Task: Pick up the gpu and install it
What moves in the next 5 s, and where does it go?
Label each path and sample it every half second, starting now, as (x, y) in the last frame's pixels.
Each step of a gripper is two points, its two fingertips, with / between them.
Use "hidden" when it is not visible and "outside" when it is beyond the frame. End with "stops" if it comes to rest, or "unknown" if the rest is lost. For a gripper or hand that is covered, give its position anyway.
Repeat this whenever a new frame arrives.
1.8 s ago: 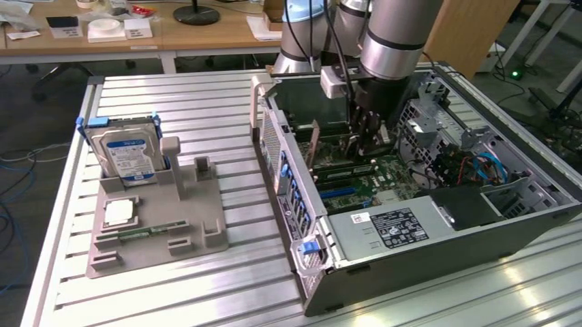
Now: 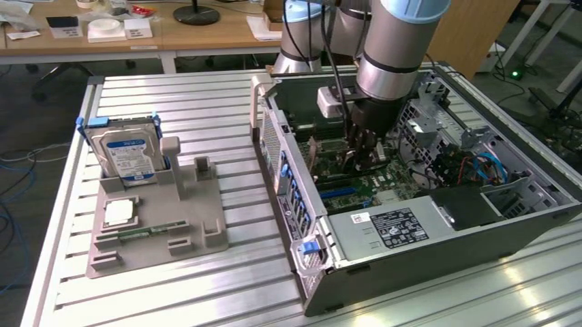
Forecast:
graphics card: (349, 165) (348, 169) (346, 173) (346, 174) stops
gripper: (351, 166)/(354, 174) (348, 170)/(352, 178) (348, 173)/(351, 181) (345, 175)/(349, 183) (345, 176)/(348, 184) stops

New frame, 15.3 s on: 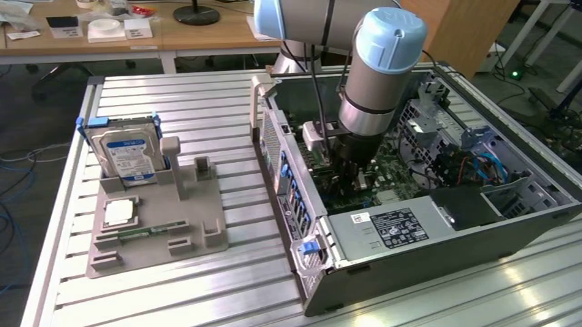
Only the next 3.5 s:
gripper: (337, 190)/(340, 197) (336, 188)/(340, 199) (338, 182)/(343, 195) (340, 175)/(346, 188) (343, 167)/(349, 181) (344, 163)/(351, 177) (346, 167)/(349, 174) (347, 170)/(347, 170)

